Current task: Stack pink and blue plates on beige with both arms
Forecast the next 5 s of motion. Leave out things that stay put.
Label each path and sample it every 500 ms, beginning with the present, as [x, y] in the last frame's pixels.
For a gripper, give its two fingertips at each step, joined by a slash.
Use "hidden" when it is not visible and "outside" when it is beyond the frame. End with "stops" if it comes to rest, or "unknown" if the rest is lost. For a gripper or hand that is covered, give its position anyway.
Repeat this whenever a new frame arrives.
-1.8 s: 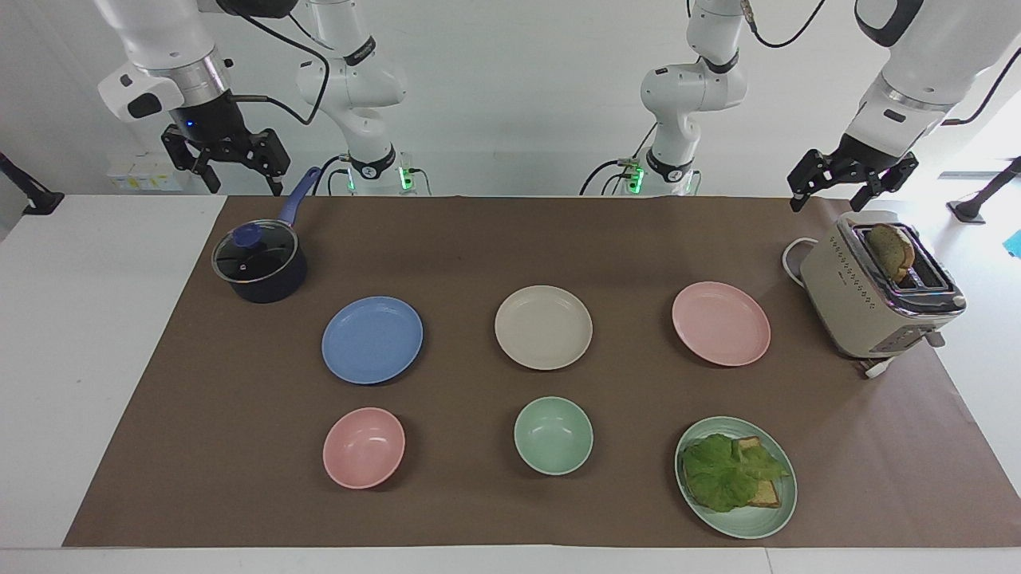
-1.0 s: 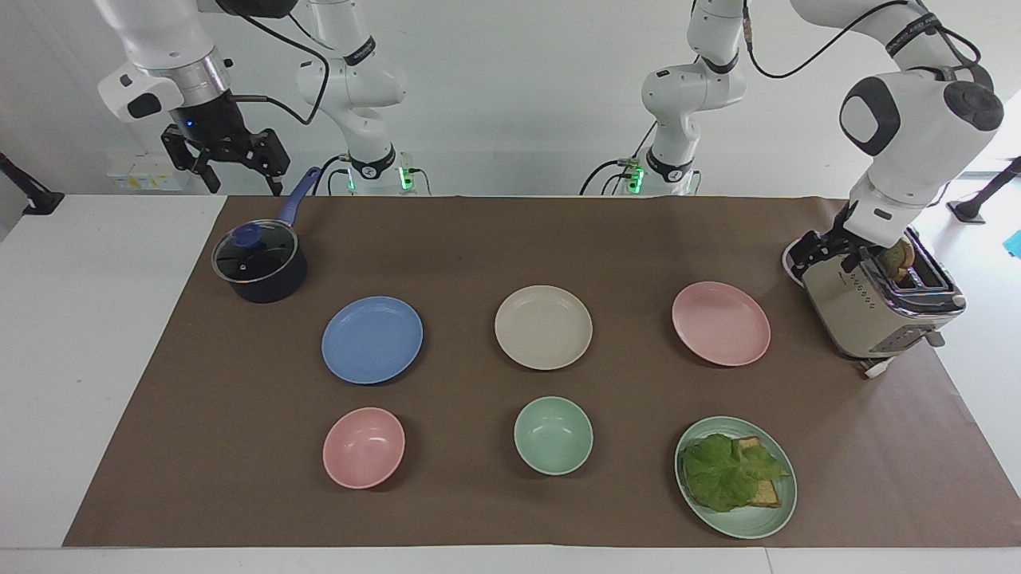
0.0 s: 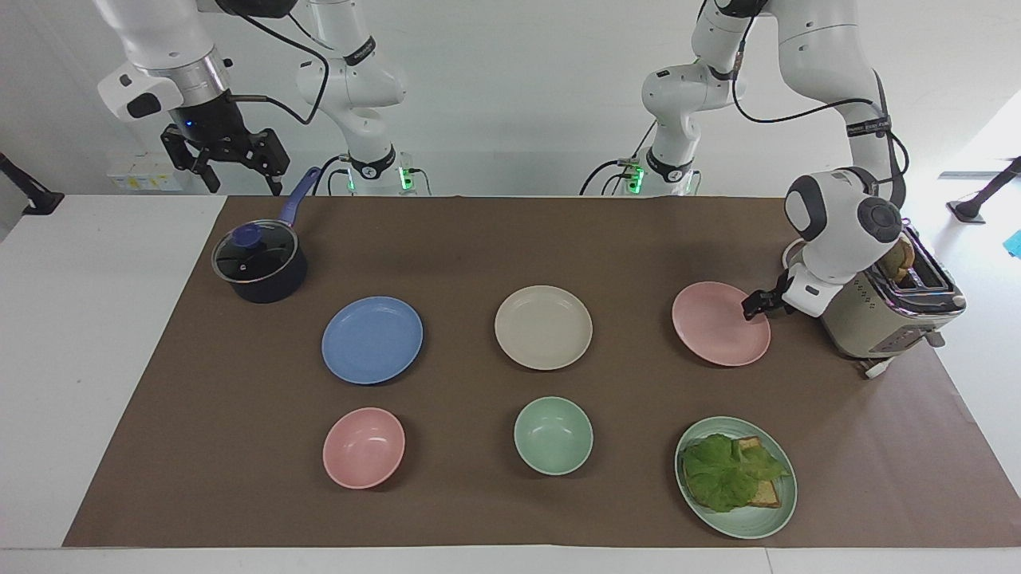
pink plate: [721, 324] [722, 322] [724, 304] [678, 296] [588, 296] [550, 315] [545, 323] stops
blue plate: [372, 340] [372, 340] [372, 340] [372, 340] [372, 340] [372, 340] [372, 340] [372, 340] [372, 340] [373, 333] [371, 305]
robot's left gripper: [750, 317]/[788, 311] [753, 312]/[770, 309] [770, 289]/[771, 289] [737, 281]/[738, 281] [635, 282]/[636, 282] [589, 298]/[590, 298] [587, 306]/[593, 304] [594, 298]/[632, 290] [712, 269]/[761, 262] [772, 248]/[826, 244] [781, 228]/[836, 225]
robot's right gripper: [217, 188]/[275, 191] [217, 188]/[275, 191] [216, 188]/[274, 191] [215, 188]/[273, 192] [216, 189]/[273, 192] [242, 244]/[295, 247] [284, 310]/[331, 310] [304, 329]/[348, 325] [305, 331]/[344, 327] [326, 332]/[330, 332] [321, 305]/[323, 305]

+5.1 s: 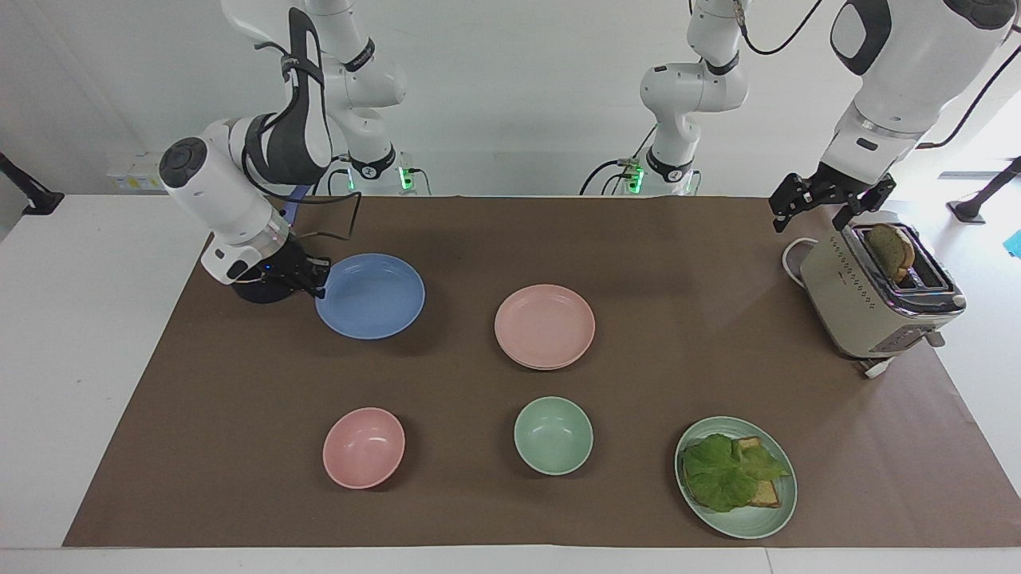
blue plate: [370, 297] [411, 278] [484, 281] [532, 288] [540, 292] [542, 298] [540, 304] [540, 310] stops
robot's right gripper: [319, 295]/[321, 295] [360, 277]/[362, 277] [440, 272]/[442, 272] [487, 279]/[489, 279] [492, 286]/[494, 286] [497, 294]/[498, 294] [491, 302]/[493, 302] [492, 309]/[494, 309] [481, 311]/[505, 308] [424, 311]/[470, 306] [344, 274]/[397, 275]

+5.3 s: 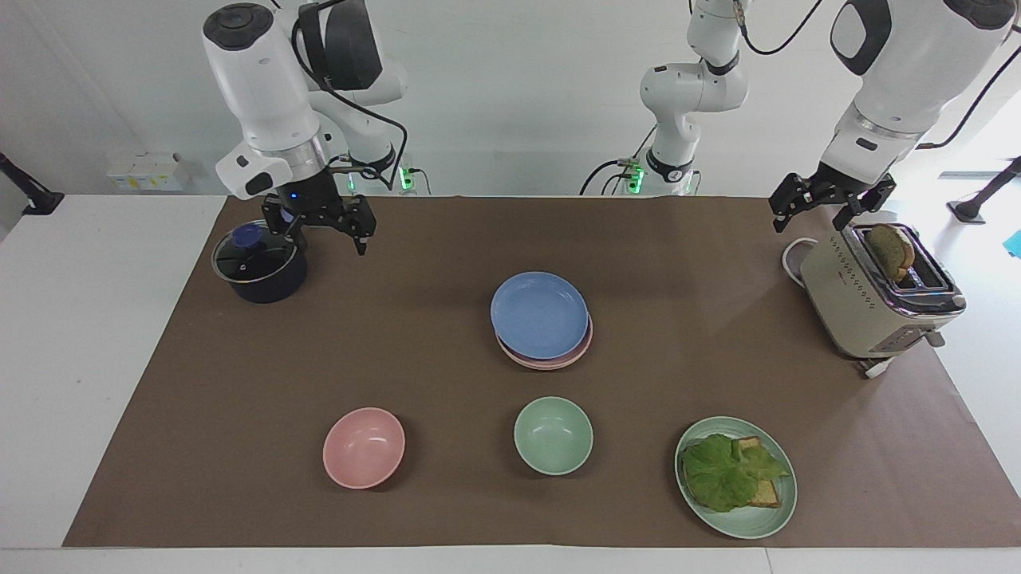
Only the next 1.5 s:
robot's right gripper: [307, 250]/[361, 252] [249, 232]/[304, 233] [217, 203]/[275, 207] [221, 184]/[280, 187]

